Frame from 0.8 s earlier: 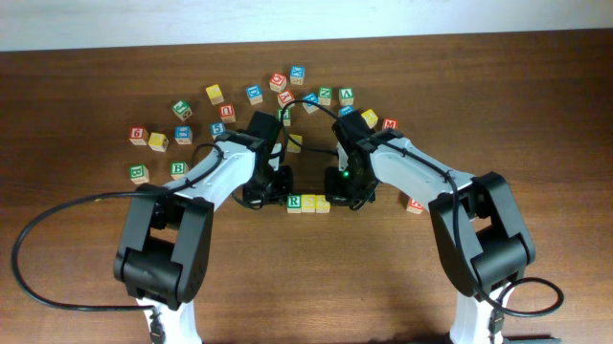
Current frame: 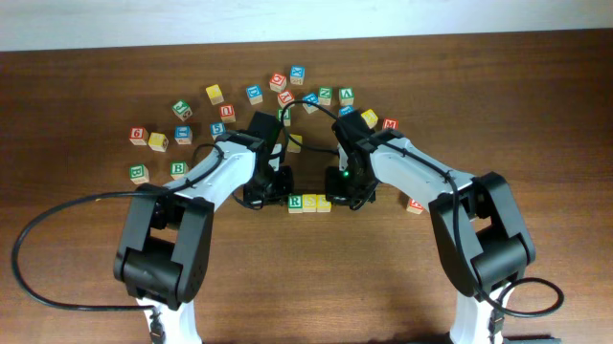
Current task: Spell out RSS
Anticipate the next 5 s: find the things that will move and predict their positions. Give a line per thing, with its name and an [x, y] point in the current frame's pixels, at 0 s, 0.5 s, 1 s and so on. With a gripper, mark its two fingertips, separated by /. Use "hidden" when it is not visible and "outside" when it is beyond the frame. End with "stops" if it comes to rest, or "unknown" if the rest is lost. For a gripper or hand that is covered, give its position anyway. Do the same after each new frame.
robot's left gripper: [285, 201]/[285, 201] [260, 199]/[260, 199] [206, 199]/[257, 193] [205, 199]/[256, 193] [205, 199]/[256, 193] [205, 199]/[256, 193] [205, 199]/[256, 193] [205, 199]/[256, 193] [204, 199]/[256, 193] [185, 226]/[235, 223] [163, 214]/[214, 213]
robot's right gripper: [334, 204]/[334, 204] [372, 205]/[372, 205] [374, 237]/[431, 233] [377, 235]/[434, 230] [429, 212]/[482, 209] [426, 199]/[479, 191] [423, 209]/[473, 204] [427, 207]/[478, 204] stops

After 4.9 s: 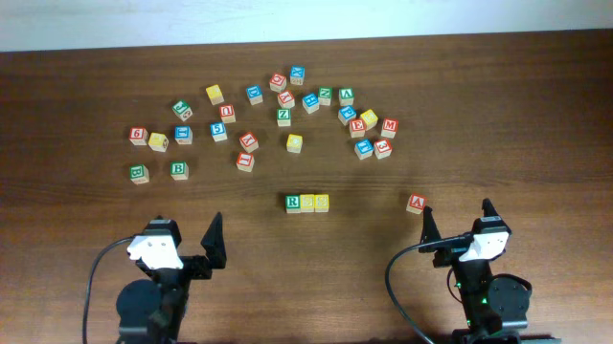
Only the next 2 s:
robot's left gripper: [162, 220]/[213, 217] [150, 210]/[202, 209] [145, 222]/[196, 216] stops

